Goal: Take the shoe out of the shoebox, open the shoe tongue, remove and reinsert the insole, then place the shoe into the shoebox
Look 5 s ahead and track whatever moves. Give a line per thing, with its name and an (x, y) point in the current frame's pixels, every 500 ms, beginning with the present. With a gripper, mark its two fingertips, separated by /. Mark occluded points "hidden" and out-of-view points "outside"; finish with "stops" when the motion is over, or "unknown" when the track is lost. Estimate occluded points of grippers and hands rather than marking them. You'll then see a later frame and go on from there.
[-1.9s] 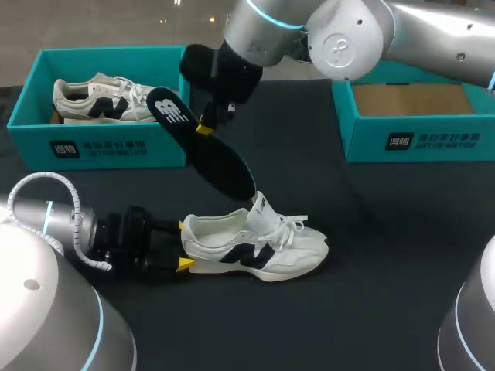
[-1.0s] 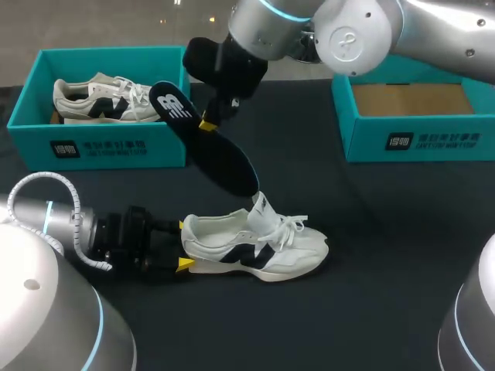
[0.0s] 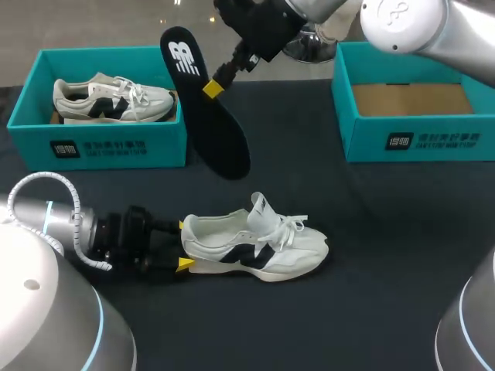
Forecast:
black insole with blue underside: (206, 105) (206, 100) (212, 94) (221, 87) (226, 82) (225, 81) (225, 81) (225, 82) (225, 82) (230, 76) (235, 70)
robot's left gripper: (193, 237)/(193, 262) (193, 237)/(193, 262) (193, 237)/(193, 262) (193, 237)/(193, 262) (193, 237)/(193, 262) (193, 236)/(193, 270) (180, 231)/(179, 267) (167, 229)/(154, 265) (163, 223)/(144, 256) stops
robot's right gripper: (207, 93)/(207, 93) (206, 86)/(206, 86) (217, 70)/(217, 70) (229, 61)/(230, 61) (231, 63)/(231, 63) (231, 63)/(231, 63) (231, 63)/(231, 63) (231, 63)/(231, 63) (231, 63)/(231, 63) (230, 63)/(231, 63) (242, 47)/(242, 47)

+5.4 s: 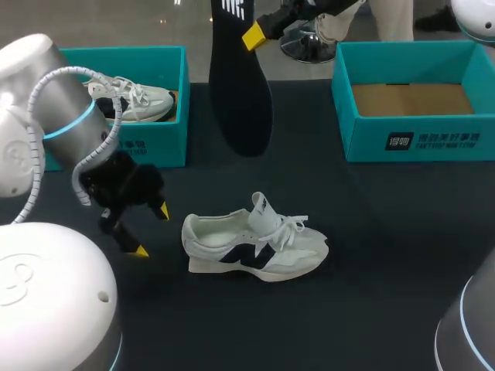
white sneaker with black side logo: (254, 245) (254, 245) (254, 245) (254, 245) (254, 245) (254, 245) (249, 252) (242, 253) (240, 256) (246, 260) (255, 264)
black insole with blue underside: (239, 66) (239, 66) (239, 66) (239, 66) (239, 66) (239, 66) (239, 66) (242, 55) (250, 40) (255, 35) (255, 35)
robot's left gripper: (162, 222)/(144, 255) (175, 207)/(159, 241) (214, 200)/(203, 234) (224, 205)/(215, 236) (225, 215)/(218, 235) (221, 225)/(220, 227) (226, 221)/(225, 222) (231, 210)/(229, 211) (242, 210)/(240, 211) (258, 220)/(256, 220) (267, 222)/(265, 222)
robot's right gripper: (247, 44)/(247, 44) (247, 45)/(247, 45) (247, 45)/(247, 45) (247, 44)/(247, 45) (247, 44)/(247, 45) (247, 45)/(247, 45) (247, 45)/(247, 45) (249, 32)/(249, 32) (262, 9)/(262, 9) (265, 4)/(266, 4) (265, 4)/(266, 4)

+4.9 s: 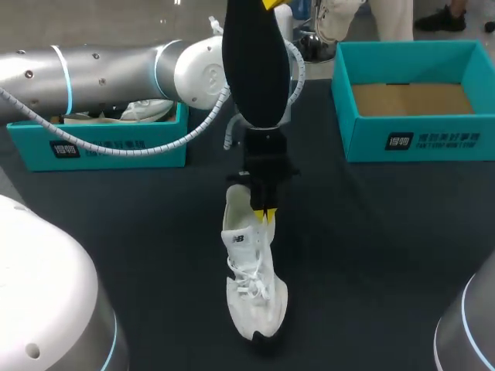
black insole with blue underside: (255, 35) (255, 35) (255, 35) (255, 35) (255, 35) (255, 35) (255, 35) (255, 35) (255, 35) (258, 40) (272, 75)
robot's left gripper: (265, 223)/(263, 223) (288, 214)/(264, 220) (281, 173)/(246, 195) (244, 162)/(214, 195) (222, 154)/(204, 195) (214, 135)/(212, 179) (214, 125)/(216, 169) (230, 111)/(231, 156) (229, 111)/(231, 156) (227, 100)/(231, 141) (230, 94)/(233, 132)
robot's right gripper: (265, 4)/(265, 4) (265, 4)/(266, 4) (265, 4)/(265, 4) (265, 4)/(265, 4) (265, 4)/(265, 4) (265, 4)/(265, 4) (265, 4)/(265, 4) (265, 4)/(265, 4) (265, 4)/(265, 4) (270, 11)/(270, 11) (283, 52)/(283, 53)

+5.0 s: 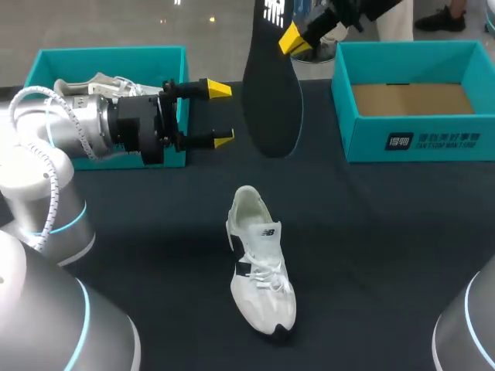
black insole with blue underside: (272, 75) (279, 108) (259, 114) (248, 117) (239, 118) (237, 130) (238, 136) (239, 138) (234, 139) stops
robot's left gripper: (230, 94)/(233, 132) (226, 95)/(229, 132) (228, 101)/(231, 137) (233, 107)/(235, 131) (234, 120)/(234, 122) (232, 129)/(232, 132) (233, 135)/(233, 137) (234, 136)/(234, 139) (229, 140)/(229, 142) stops
robot's right gripper: (283, 52)/(283, 53) (291, 90)/(291, 90) (270, 96)/(270, 96) (246, 93)/(247, 94) (244, 93)/(248, 97) (253, 73)/(279, 86) (251, 56)/(287, 57) (242, 58)/(284, 48) stops

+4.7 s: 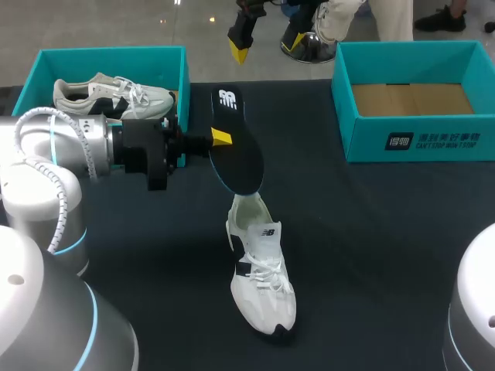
black insole with blue underside: (235, 141) (234, 141) (231, 141) (225, 140) (223, 137) (222, 133) (224, 128) (225, 125) (225, 125) (225, 123) (228, 118)
robot's left gripper: (230, 141)/(229, 143) (231, 140)/(231, 142) (224, 137)/(224, 140) (217, 135)/(217, 139) (217, 138)/(218, 142) (216, 133)/(217, 136) (219, 126)/(219, 128) (220, 124)/(219, 126) (218, 120)/(218, 121) (220, 115)/(219, 114) (221, 107)/(221, 106)

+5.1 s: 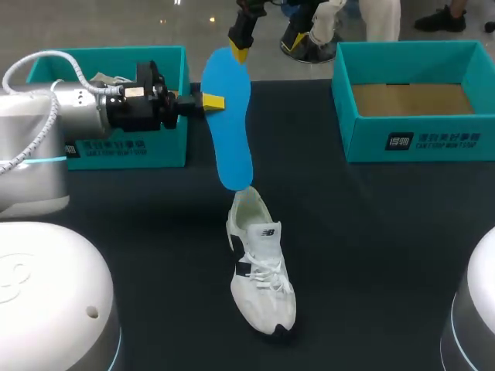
black insole with blue underside: (228, 117) (236, 114) (237, 114) (237, 114) (237, 114) (236, 104) (228, 90) (225, 95) (225, 96) (226, 97) (223, 107)
robot's left gripper: (223, 105)/(223, 104) (231, 100)/(231, 99) (232, 101)/(232, 99) (233, 101)/(233, 99) (233, 101)/(233, 99) (230, 87)/(230, 86) (224, 84)/(224, 84) (220, 94)/(219, 95) (219, 94)/(219, 95) (221, 99)/(220, 102) (218, 108)/(217, 111)

